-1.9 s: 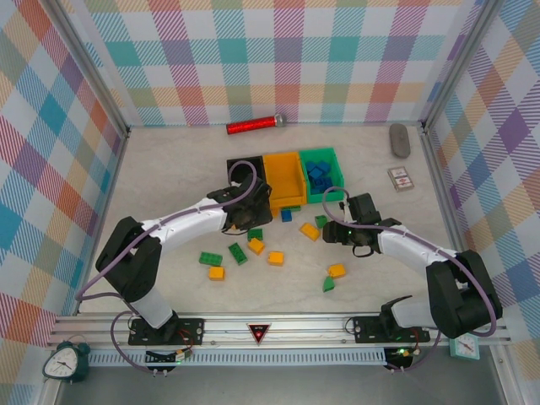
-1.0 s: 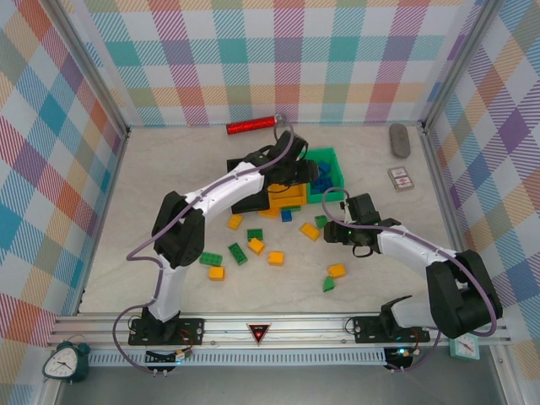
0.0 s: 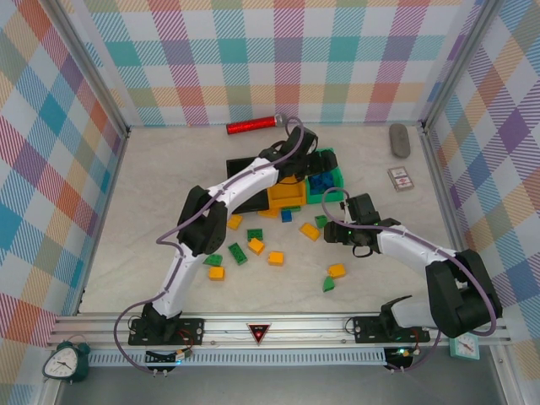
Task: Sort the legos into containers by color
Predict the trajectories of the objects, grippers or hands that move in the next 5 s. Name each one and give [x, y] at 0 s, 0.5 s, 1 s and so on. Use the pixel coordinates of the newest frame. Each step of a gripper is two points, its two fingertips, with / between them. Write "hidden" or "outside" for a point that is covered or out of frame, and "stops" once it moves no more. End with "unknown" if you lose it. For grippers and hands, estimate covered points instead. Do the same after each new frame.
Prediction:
robot's left gripper: [312, 170]/[332, 163] [289, 177]/[309, 171] [245, 200]/[267, 195] [211, 228]/[234, 222] [206, 240]/[228, 232] [211, 246]/[233, 238] stops
robot's right gripper: [328, 233]/[345, 234] [326, 234]/[343, 235] [320, 231]/[338, 231] [303, 227]/[321, 225] [290, 227]/[308, 225] [279, 223]/[296, 220] [277, 223]/[293, 219] [281, 221]/[291, 218] [285, 225]/[293, 223] [289, 221]/[297, 219] [294, 210]/[302, 208]

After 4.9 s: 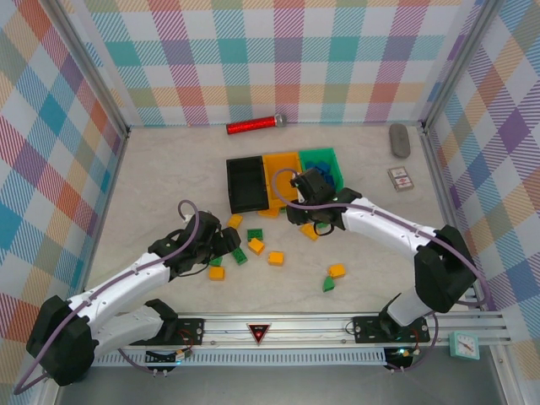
small green lego brick: [321, 221] [321, 221] [321, 221] [321, 221] [321, 221] [321, 221] [321, 221] [321, 220] hidden hidden [284, 171]
robot's left gripper: [212, 247]/[234, 238] [213, 247]/[234, 238] [214, 248]/[235, 239] [214, 247]/[236, 238] [213, 249]/[234, 240] [217, 248]/[238, 239] [218, 248]/[239, 239] [218, 249]/[239, 240] [218, 250]/[240, 241] [222, 256]/[243, 248] [222, 256]/[244, 248]
robot's right gripper: [292, 212]/[300, 210] [307, 190]/[315, 189] [322, 171]/[330, 171] [315, 163]/[325, 165] [315, 175]/[329, 177] [322, 214]/[336, 216] [316, 217]/[329, 219] [317, 219]/[325, 219] [309, 197]/[317, 197] [289, 171]/[300, 172] [287, 185]/[301, 185]

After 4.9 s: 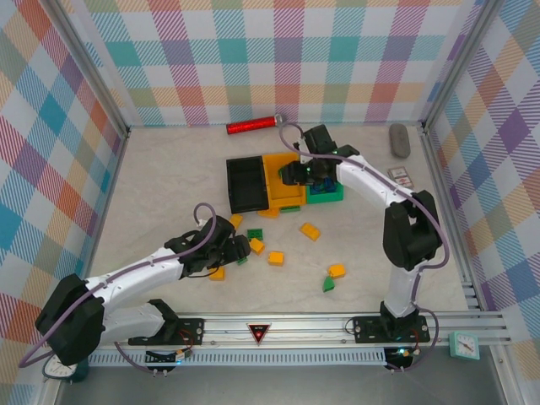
sloped green lego brick: [328, 284] [328, 284] [328, 284] [328, 284] [328, 284] hidden hidden hidden hidden [279, 185] [279, 185]
robot's right gripper: [285, 180]/[298, 180] [295, 212]/[309, 210] [305, 259]/[319, 256] [320, 287]/[336, 285] [317, 290]/[334, 288] [309, 284]/[320, 282] [282, 244]/[291, 242] [284, 194]/[293, 193] [280, 184]/[294, 183] [290, 200]/[304, 198] [301, 216]/[316, 214]

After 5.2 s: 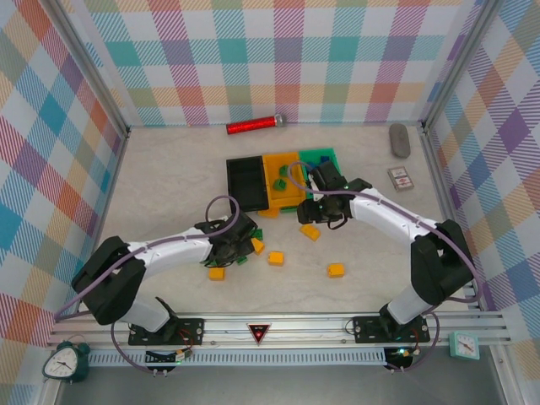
black bin: [247, 185] [247, 185] [247, 185] [247, 185] [247, 185] [247, 185] [247, 185] [247, 185] [243, 180] [239, 175] [239, 175]
yellow bin: [284, 180] [284, 180] [284, 180] [284, 180] [284, 180] [284, 180] [284, 180] [284, 180] [280, 175] [275, 170] [275, 170]
green bin: [321, 175] [321, 175] [321, 175] [321, 175] [321, 175] [321, 175] [321, 175] [321, 175] [316, 170] [311, 165] [311, 165]
square blue lego brick: [325, 161] [325, 161] [325, 161] [325, 161] [325, 161] [325, 161] [325, 161] [325, 161] [320, 157] [315, 152] [315, 152]
small green lego brick: [285, 170] [285, 170] [285, 170] hidden hidden hidden hidden [285, 170] [281, 166] [276, 161] [276, 161]
sloped green lego brick: [279, 185] [279, 185] [279, 185] hidden hidden [279, 185] hidden [278, 184] [274, 179] [270, 175] [270, 175]
long green lego brick: [238, 253] [239, 252] [239, 239] hidden hidden [293, 184] [288, 189] [288, 190] [283, 185] [279, 180] [279, 180]
robot's left gripper: [227, 256]/[245, 247] [236, 252]/[243, 249] [234, 236]/[241, 233] [263, 200]/[271, 199] [284, 181]/[292, 179] [284, 175]/[298, 172] [272, 186]/[290, 183] [243, 213]/[261, 209] [231, 234]/[250, 229] [232, 236]/[251, 231] [233, 238]/[252, 233]
robot's right gripper: [302, 217]/[317, 215] [306, 220]/[321, 218] [317, 233]/[332, 232] [331, 251]/[347, 250] [330, 248]/[346, 248] [329, 247]/[346, 246] [329, 248]/[345, 248] [316, 217]/[332, 216] [303, 197]/[318, 196] [292, 202]/[308, 201] [279, 205]/[297, 203]

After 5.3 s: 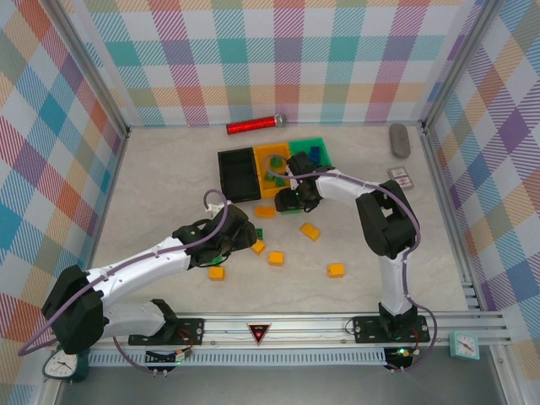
long green lego brick: [290, 208] [296, 211] hidden hidden [273, 172] [272, 177] [272, 181] [272, 181] [272, 181] [272, 181] hidden
robot's left gripper: [231, 238]/[250, 233] [231, 239]/[249, 235] [228, 242]/[246, 237] [228, 243]/[247, 238] [231, 246]/[249, 241] [236, 242]/[257, 238] [244, 236]/[266, 235] [244, 233]/[265, 233] [246, 237]/[264, 237] [250, 235]/[264, 235] [258, 194]/[273, 193]
robot's right gripper: [281, 207]/[299, 205] [285, 212]/[305, 209] [286, 213]/[302, 211] [269, 173]/[287, 170] [261, 163]/[281, 160] [278, 182]/[298, 178] [302, 212]/[323, 208] [319, 231]/[340, 228] [325, 241]/[347, 239] stops

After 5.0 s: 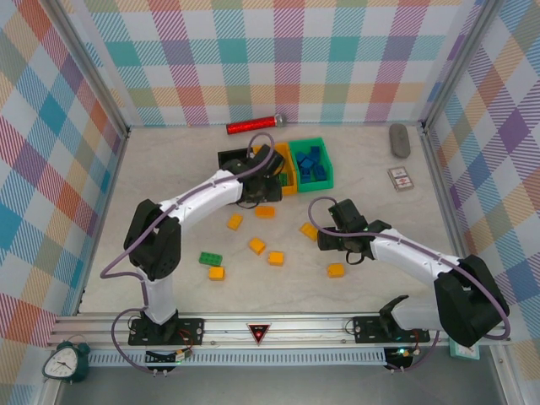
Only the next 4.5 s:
robot's left gripper: [258, 195]/[273, 194] [258, 162]/[272, 158] [259, 163]/[274, 158] [236, 191]/[252, 186] [207, 231]/[227, 226] [190, 263]/[213, 254] [196, 264]/[219, 254] [202, 270]/[220, 257] [201, 268]/[216, 253] [203, 263]/[217, 248]

